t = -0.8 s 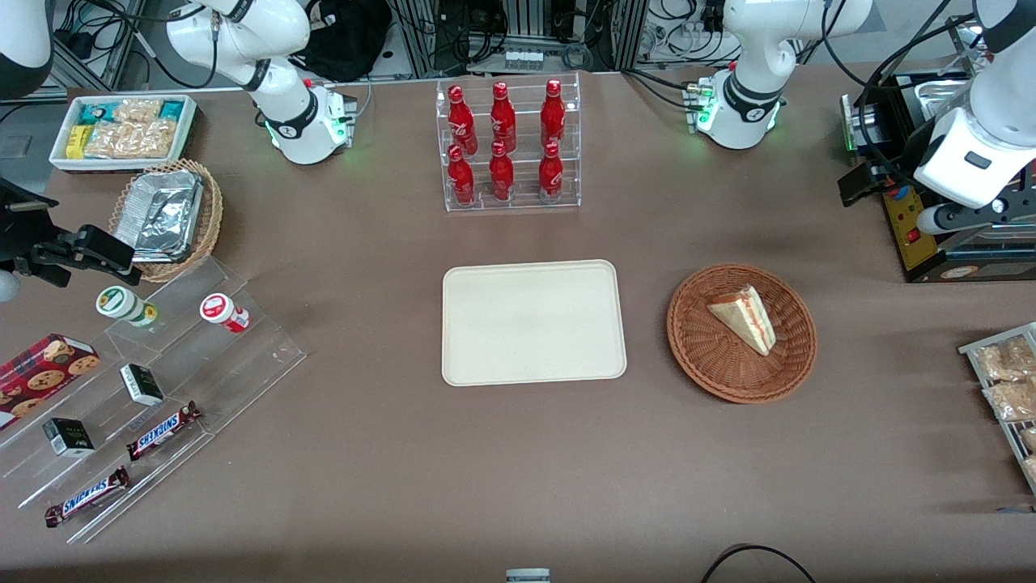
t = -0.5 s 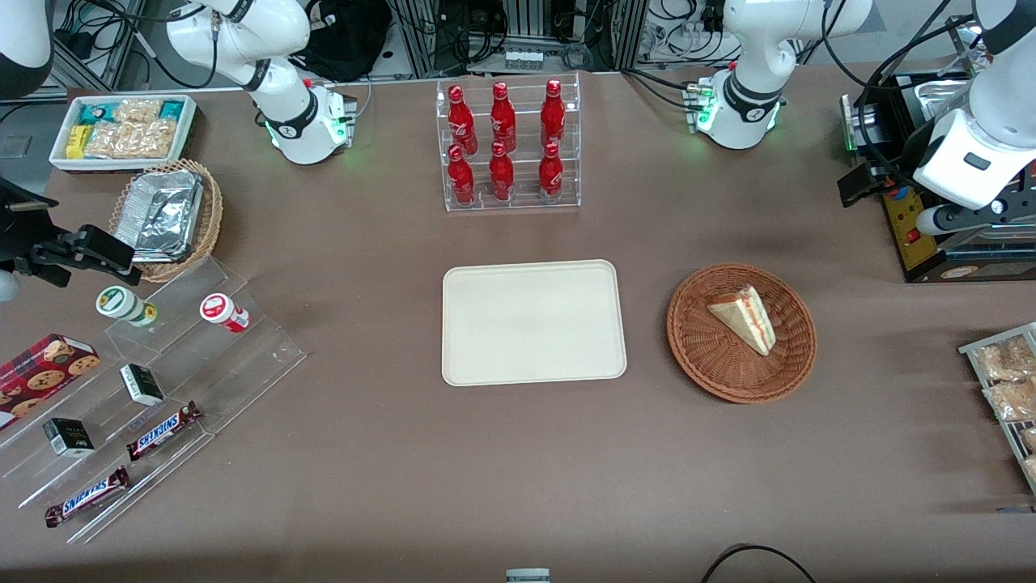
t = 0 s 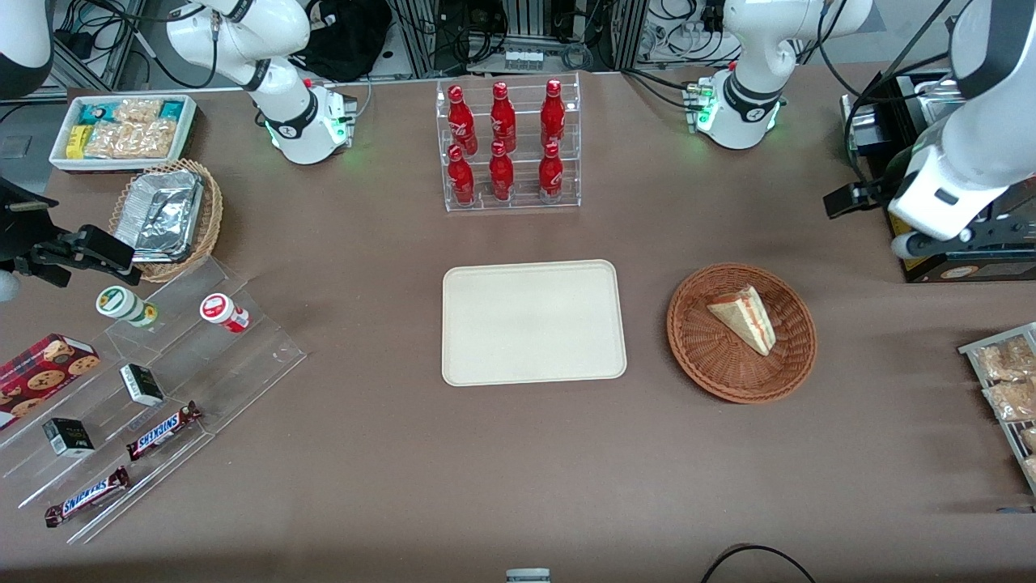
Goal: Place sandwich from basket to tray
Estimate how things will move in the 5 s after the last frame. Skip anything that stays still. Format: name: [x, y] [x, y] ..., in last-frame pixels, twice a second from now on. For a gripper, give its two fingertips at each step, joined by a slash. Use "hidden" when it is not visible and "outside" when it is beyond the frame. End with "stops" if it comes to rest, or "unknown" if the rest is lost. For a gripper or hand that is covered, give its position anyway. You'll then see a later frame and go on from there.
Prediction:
triangular sandwich: [743, 319] [743, 319] [743, 319] [743, 319] [743, 319] [743, 319] [743, 319] [743, 319] [742, 316] [716, 309] [651, 319]
gripper: [833, 212]/[896, 199] [800, 253]/[858, 243] [774, 275]/[826, 268] [759, 293]/[807, 281] [738, 302]/[777, 279] [734, 312]/[764, 285] [730, 312]/[759, 284] [729, 315]/[749, 293] [739, 302]/[745, 297] [713, 280]/[720, 277] [644, 293]/[651, 291]

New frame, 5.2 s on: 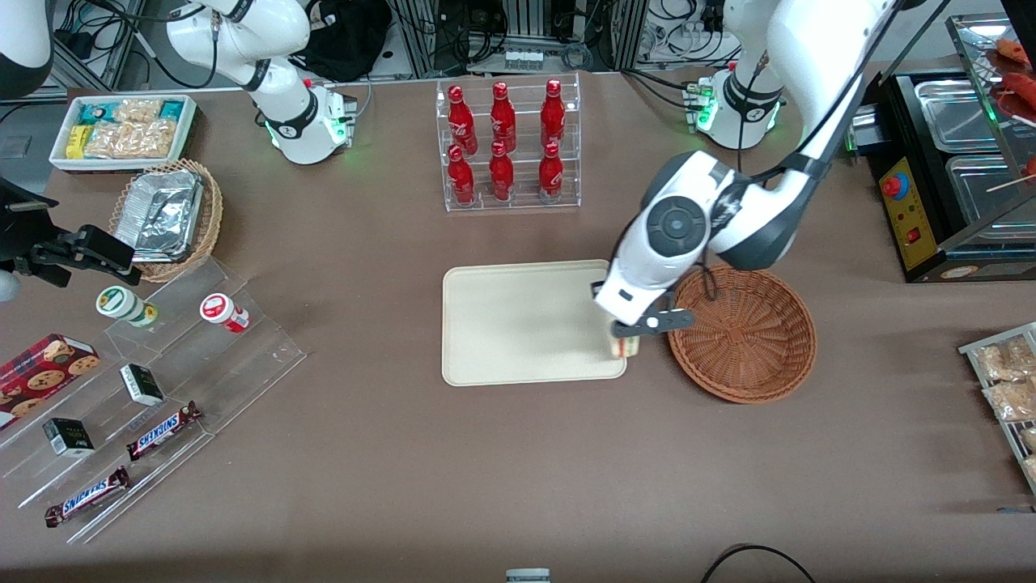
triangular sandwich: [622, 325] [571, 329] [542, 329] [529, 329] stops
gripper: [616, 299]/[623, 298] [565, 304]/[572, 303] [537, 306]/[543, 305] [525, 307]/[532, 306] [520, 309]/[527, 308] [509, 310]/[546, 301] [553, 308]/[602, 296] [627, 318]/[677, 302] [690, 299]/[743, 286] [732, 254]/[788, 246] [806, 216]/[867, 213]

